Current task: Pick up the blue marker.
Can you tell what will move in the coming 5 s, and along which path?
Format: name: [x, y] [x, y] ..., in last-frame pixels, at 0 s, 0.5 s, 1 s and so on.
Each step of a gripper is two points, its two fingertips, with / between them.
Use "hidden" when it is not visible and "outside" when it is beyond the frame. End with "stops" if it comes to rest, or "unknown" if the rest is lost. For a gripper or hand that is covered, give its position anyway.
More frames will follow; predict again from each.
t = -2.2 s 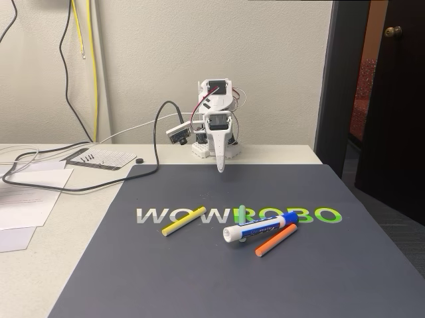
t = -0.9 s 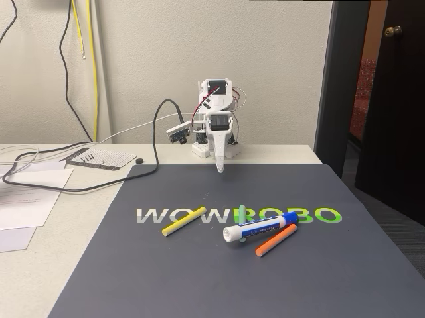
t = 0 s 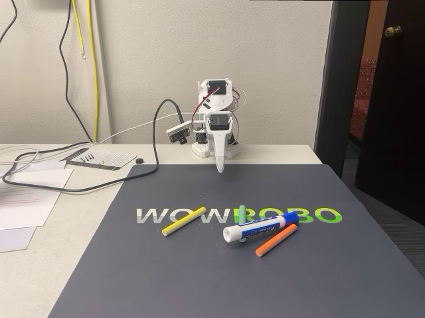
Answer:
blue marker: [261, 227] [261, 227] [261, 227] [268, 233] [277, 241] [286, 248] stops
orange chalk stick: [276, 240] [276, 240] [276, 240] [283, 244] [292, 249] [301, 255] [304, 257] stops
gripper: [221, 173]/[221, 172] [226, 150]/[226, 150] [240, 184]/[246, 183] [246, 208]/[257, 209] [256, 218]/[267, 222] [270, 222]/[284, 228] [286, 223]/[312, 229] [291, 227]/[328, 230] [279, 235]/[311, 238] [268, 236]/[279, 237] [282, 235]/[299, 236]

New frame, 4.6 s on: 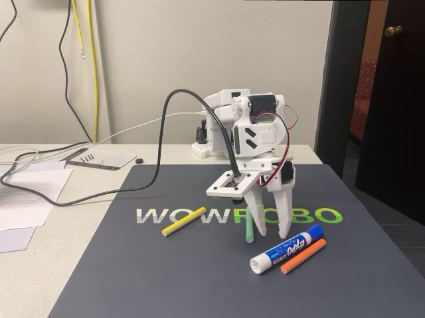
blue marker: [287, 249] [289, 250] [287, 250] [286, 249] [284, 248] [272, 242] [263, 237] [262, 235] [262, 236] [261, 230] [265, 156]
green chalk stick: [250, 224] [250, 224] [250, 224] [250, 224] [250, 224] [250, 224] [249, 224] [248, 224] [248, 224] [240, 223] [218, 221]
gripper: [268, 236]/[279, 237] [284, 234]/[305, 236] [287, 239]/[309, 239] [283, 249]/[305, 249] [276, 255]/[292, 254] [268, 250]/[278, 251] [261, 238]/[267, 240] [260, 238]/[270, 240] [260, 239]/[269, 241] [259, 235]/[265, 236] [268, 164]/[272, 162]

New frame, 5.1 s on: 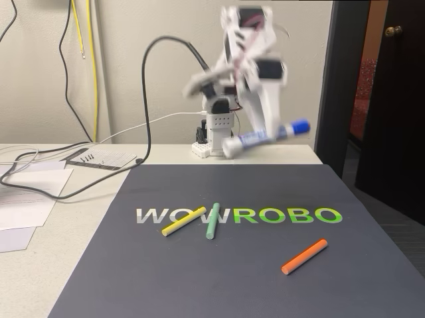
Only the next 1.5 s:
blue marker: [266, 138] [245, 70] [236, 90] [226, 109]
gripper: [264, 143]/[267, 141] [242, 81]/[242, 77] [229, 103]/[229, 99] [225, 125]/[225, 122]

